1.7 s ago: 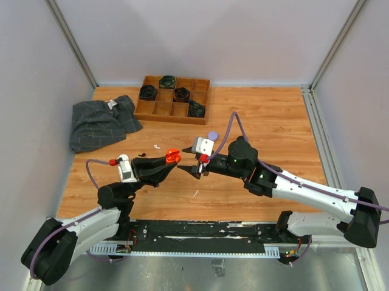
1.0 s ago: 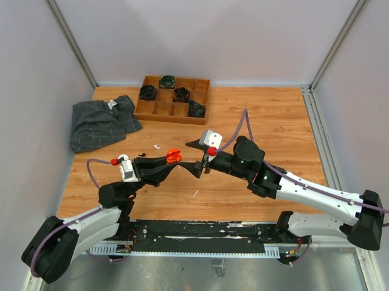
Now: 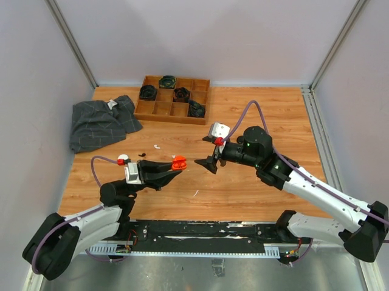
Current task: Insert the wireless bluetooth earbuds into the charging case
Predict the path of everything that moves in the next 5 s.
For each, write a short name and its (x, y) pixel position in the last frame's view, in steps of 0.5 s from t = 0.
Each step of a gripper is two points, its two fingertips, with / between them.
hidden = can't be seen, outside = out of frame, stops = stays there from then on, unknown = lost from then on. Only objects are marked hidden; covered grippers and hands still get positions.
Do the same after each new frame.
orange charging case: (179, 163) (187, 163) (188, 162) (188, 156) (194, 146) (204, 147) (208, 148) (202, 147) (198, 147) stops
robot's left gripper: (180, 164)/(181, 169) (188, 164)/(189, 169) (189, 163)/(190, 167) (187, 156)/(189, 160) (193, 145)/(196, 147) (205, 148)/(208, 148) (208, 149)/(213, 147) (194, 147)/(207, 144) (172, 141)/(190, 139) (161, 151)/(179, 151) (163, 151)/(181, 152)
robot's right gripper: (194, 161)/(202, 140) (190, 177)/(189, 151) (190, 179)/(187, 156) (193, 177)/(193, 153) (210, 162)/(225, 144) (218, 158)/(236, 145) (220, 158)/(238, 145) (223, 152)/(242, 141) (234, 144)/(253, 139) (235, 141)/(251, 140) (236, 140)/(247, 140)

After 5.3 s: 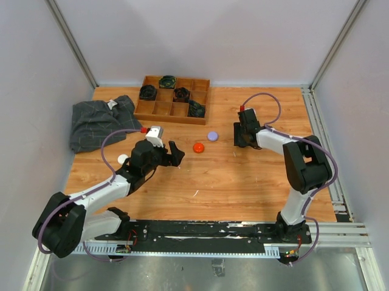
black charging case: hidden hidden (207, 148) (199, 153) (196, 155) (193, 154) (190, 151) (194, 153) (195, 156) stops
robot's left gripper: (167, 150)/(184, 152) (175, 144)/(189, 147) (183, 143)/(192, 144) (192, 148)/(197, 149) (195, 151)/(197, 152) (191, 151)/(193, 152) (187, 146)/(189, 149) (191, 149)/(192, 153) (193, 153)/(194, 158) stops
robot's right gripper: (238, 142)/(248, 142) (226, 142)/(236, 139) (203, 150)/(211, 142) (194, 159)/(200, 148) (192, 160)/(198, 149) (191, 166)/(198, 146) (197, 162)/(202, 143) (195, 163)/(195, 148) (194, 163)/(194, 154) (194, 163)/(193, 157) (194, 163)/(193, 158)

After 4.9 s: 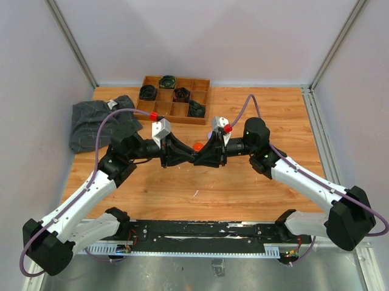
robot's left gripper: (194, 152)/(194, 157) (189, 145)/(193, 157) (188, 144)/(193, 156) (183, 135)/(191, 146) (175, 131)/(186, 140) (159, 150)/(174, 149) (141, 157)/(155, 152) (138, 153)/(150, 147) (140, 155)/(152, 149) (138, 155)/(149, 150) (138, 152)/(146, 150)

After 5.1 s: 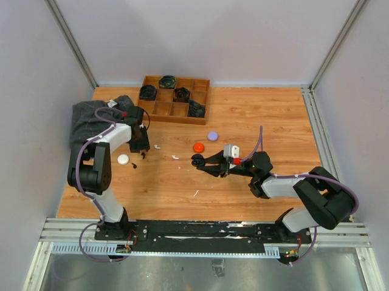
black charging case: (198, 160) (198, 161) (198, 161) (197, 161) (197, 160) (197, 157) (198, 152) (198, 148) stops
black earbud: (143, 155) (143, 155) (145, 156) (145, 156) hidden (176, 144) hidden hidden hidden hidden hidden
robot's left gripper: (139, 152)/(147, 150) (141, 153)/(147, 152) (142, 155)/(147, 154) (145, 156)/(148, 155) (159, 148)/(162, 148) (172, 138)/(174, 139) (184, 144)/(186, 146) (195, 148)/(197, 151) stops
robot's right gripper: (197, 166)/(198, 161) (197, 167)/(198, 162) (197, 167)/(198, 162) (197, 167)/(198, 162) (196, 166)/(197, 161) (196, 163)/(197, 158) (196, 157)/(197, 152) stops

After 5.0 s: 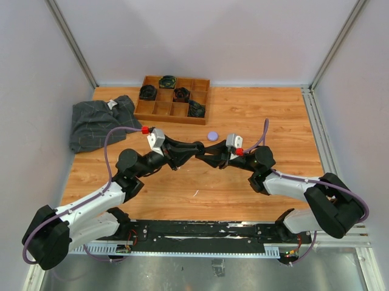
robot's left gripper: (197, 146)/(198, 149) (197, 145)/(199, 150) (196, 145)/(200, 152) (196, 144)/(199, 148) (194, 144)/(198, 148) (188, 149)/(193, 150) (191, 151)/(196, 151) (195, 151)/(197, 151) (196, 151)/(197, 152) (197, 153)/(199, 155) (198, 153)/(200, 158)

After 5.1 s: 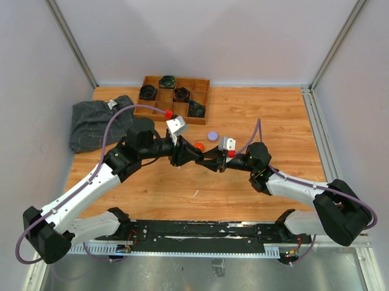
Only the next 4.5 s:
robot's left gripper: (195, 149)/(199, 156) (164, 137)/(177, 139) (138, 164)/(152, 158) (131, 170)/(139, 163) (134, 165)/(137, 163) (158, 167)/(161, 167) (160, 173)/(167, 172) (147, 173)/(157, 172) (147, 168)/(157, 166) (152, 170)/(158, 168)

